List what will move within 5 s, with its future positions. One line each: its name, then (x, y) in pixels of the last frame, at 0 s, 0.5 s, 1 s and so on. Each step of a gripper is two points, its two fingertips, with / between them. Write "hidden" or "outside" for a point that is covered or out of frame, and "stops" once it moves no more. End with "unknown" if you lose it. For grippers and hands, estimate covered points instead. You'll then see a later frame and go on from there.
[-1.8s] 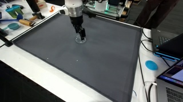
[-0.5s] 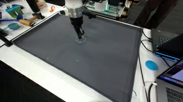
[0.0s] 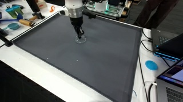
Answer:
gripper: (80, 38)/(80, 38) (79, 37)/(81, 39) (78, 34)/(83, 41) (78, 32)/(85, 38) (77, 25)/(87, 33) (79, 22)/(91, 30) (83, 21)/(95, 29) (84, 21)/(97, 28) (84, 22)/(96, 29) (85, 25)/(96, 30) (81, 24)/(94, 29)

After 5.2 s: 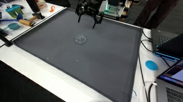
gripper: (79, 23)/(93, 28) (75, 21)/(89, 26) (73, 21)/(85, 23) (71, 19)/(81, 19) (71, 19)/(78, 18) (70, 22)/(74, 23) (70, 23)/(73, 26) (69, 26)/(72, 28) (70, 27)/(74, 30) (73, 26)/(79, 29) (73, 23)/(82, 26)

